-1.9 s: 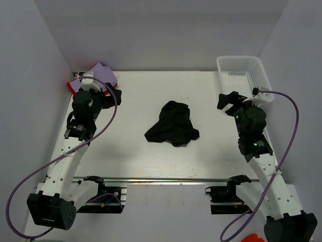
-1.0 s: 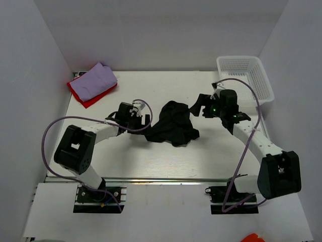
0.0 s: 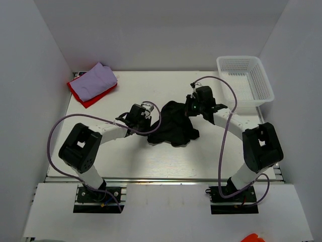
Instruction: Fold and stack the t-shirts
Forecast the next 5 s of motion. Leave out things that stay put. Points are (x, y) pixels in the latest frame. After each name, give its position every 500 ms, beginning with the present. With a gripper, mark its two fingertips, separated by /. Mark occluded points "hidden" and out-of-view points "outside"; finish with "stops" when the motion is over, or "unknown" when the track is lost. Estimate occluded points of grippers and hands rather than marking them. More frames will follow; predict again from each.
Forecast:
black t-shirt: (173, 126) (174, 114) (169, 98) (167, 98) (178, 119) (176, 131) (173, 136) (171, 123) stops
robot's left gripper: (151, 133)/(151, 133) (141, 100)/(141, 100) (109, 71)/(109, 71) (69, 64)/(69, 64) (50, 68)/(50, 68) (111, 70)/(111, 70) (124, 94)/(124, 94) (115, 87)/(129, 84) (119, 132)/(133, 128) (125, 150)/(138, 147) (126, 153)/(134, 151)
robot's right gripper: (181, 111)/(181, 111) (196, 89)/(196, 89) (227, 64)/(227, 64) (269, 44)/(269, 44) outside (229, 48)/(229, 48) (199, 74)/(199, 74) (188, 74)/(202, 73) (195, 93)/(210, 94) (195, 114)/(209, 117) (197, 121)/(211, 123)

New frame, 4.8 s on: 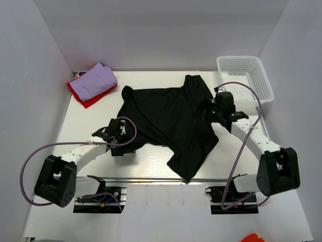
black t-shirt: (171, 123) (171, 123) (172, 121) (172, 121) (171, 122) (172, 121) (165, 112) (165, 105) (171, 112) (168, 128) (167, 134)
robot's left gripper: (123, 154)/(135, 152) (132, 149)/(132, 149) (126, 139)/(126, 139) (123, 137)/(123, 137) (123, 136)/(123, 136) (122, 135)/(122, 135) (99, 101)/(99, 101) (71, 87)/(71, 87) (36, 95)/(36, 95) (67, 77)/(67, 77) (114, 96)/(114, 96)
robot's right gripper: (196, 114)/(210, 117) (200, 134)/(214, 137) (201, 145)/(214, 149) (193, 162)/(204, 163) (193, 158)/(205, 161) (208, 154)/(208, 154) (221, 103)/(221, 103) (254, 64)/(254, 64) (285, 68)/(285, 68) (240, 63)/(240, 63) (197, 88)/(197, 88)

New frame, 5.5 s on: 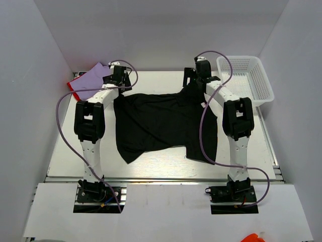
robot's left gripper: (111, 91)/(125, 88) (107, 125)/(122, 118) (111, 153)/(122, 147) (112, 151)/(119, 147) (118, 147)/(118, 147) (120, 137)/(120, 137) (117, 142)/(120, 140) (111, 157)/(119, 153) (114, 151)/(120, 148) (119, 147)/(119, 147) (117, 127)/(117, 127)
robot's right gripper: (184, 83)/(197, 84) (189, 92)/(204, 94) (192, 106)/(206, 109) (193, 110)/(206, 113) (198, 116)/(212, 120) (206, 146)/(221, 151) (206, 150)/(218, 156) (207, 151)/(208, 152) (207, 152)/(207, 152) (207, 150)/(207, 150) (206, 126)/(206, 126)

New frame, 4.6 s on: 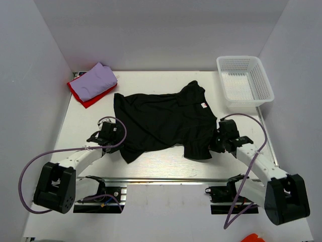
black t-shirt: (167, 123) (162, 118) (171, 122) (173, 123) (174, 124) (174, 124) (174, 124) (174, 123) (176, 110) (186, 94) (179, 107)
robot's left gripper: (120, 147)/(120, 147) (114, 117)/(114, 117) (112, 118)/(127, 114) (140, 147)/(152, 148) (149, 149)/(159, 151) (150, 151)/(157, 152) (151, 151)/(154, 152) (154, 144)/(154, 144) (140, 107)/(140, 107) (101, 66)/(101, 66) (50, 64)/(50, 64)
robot's right gripper: (207, 147)/(207, 147) (211, 117)/(211, 117) (222, 99)/(222, 99) (221, 113)/(221, 113) (220, 117)/(220, 117) (220, 118)/(220, 118) (221, 117)/(221, 117) (222, 117)/(222, 117) (241, 99)/(241, 99) (279, 63)/(279, 63) outside

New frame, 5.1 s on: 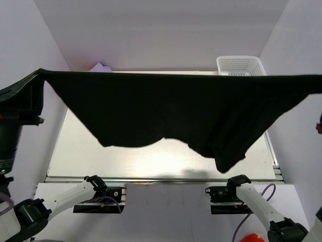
black t-shirt: (177, 110) (182, 140) (173, 142) (169, 131) (169, 132) (169, 136) stops
robot's left gripper: (41, 67)/(41, 67) (86, 62)/(86, 62) (121, 90)/(121, 90) (120, 91)/(120, 91) (118, 96)/(118, 96) (113, 107)/(113, 107) (106, 127)/(121, 124) (116, 111)/(131, 108) (121, 115)/(135, 113) (114, 112)/(129, 108) (111, 120)/(127, 116)
robot's right gripper: outside (280, 58)/(280, 58) (214, 85)/(214, 85) (204, 80)/(204, 80) (205, 91)/(205, 91) (208, 109)/(208, 109) (206, 129)/(216, 132) (199, 123)/(210, 124) (185, 135)/(194, 134) (187, 135)/(195, 135) (191, 134)/(191, 134)

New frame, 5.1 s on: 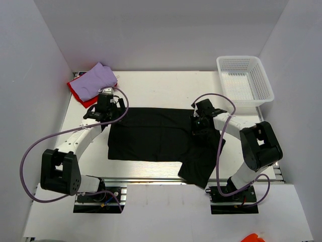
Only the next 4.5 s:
black t-shirt: (169, 138) (169, 138) (169, 138) (169, 135) (169, 124) (169, 122) stops
robot's left gripper: (111, 119)/(126, 115) (110, 125)/(125, 121) (119, 123)/(133, 119) (128, 115)/(140, 112) (127, 106)/(139, 101) (122, 106)/(134, 102) (109, 141)/(123, 133) (108, 150)/(121, 141) (111, 143)/(116, 139) (114, 140)/(114, 140)
robot's right gripper: (191, 135)/(191, 135) (188, 135)/(188, 135) (185, 128)/(198, 129) (188, 123)/(202, 126) (185, 106)/(197, 108) (189, 102)/(203, 103) (197, 140)/(211, 142) (196, 149)/(210, 152) (195, 152)/(209, 155) (192, 153)/(204, 155)

